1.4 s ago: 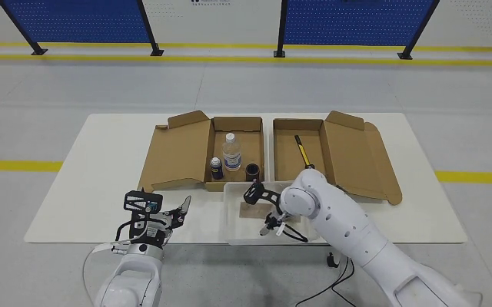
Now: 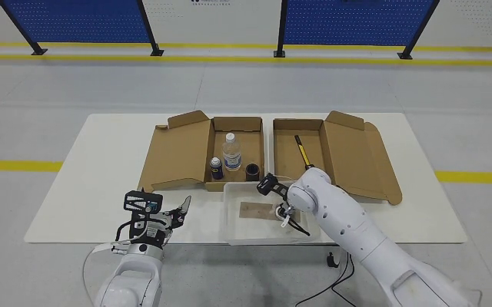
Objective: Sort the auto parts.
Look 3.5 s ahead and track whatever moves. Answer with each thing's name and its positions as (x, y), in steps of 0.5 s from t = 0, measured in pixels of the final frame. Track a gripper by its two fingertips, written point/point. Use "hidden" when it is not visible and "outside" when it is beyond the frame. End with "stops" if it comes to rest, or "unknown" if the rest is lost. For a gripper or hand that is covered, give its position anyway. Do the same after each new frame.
white tape roll: (281, 213) (269, 209) (257, 206) (266, 180) (293, 159) (301, 161) (298, 166) (298, 167)
robot's right gripper: (281, 215)/(290, 205) (282, 212)/(282, 211) (259, 206)/(259, 206) (259, 194)/(260, 194) (308, 146)/(308, 145) (297, 161)/(312, 155) (293, 148)/(323, 143) (310, 172)/(342, 172)

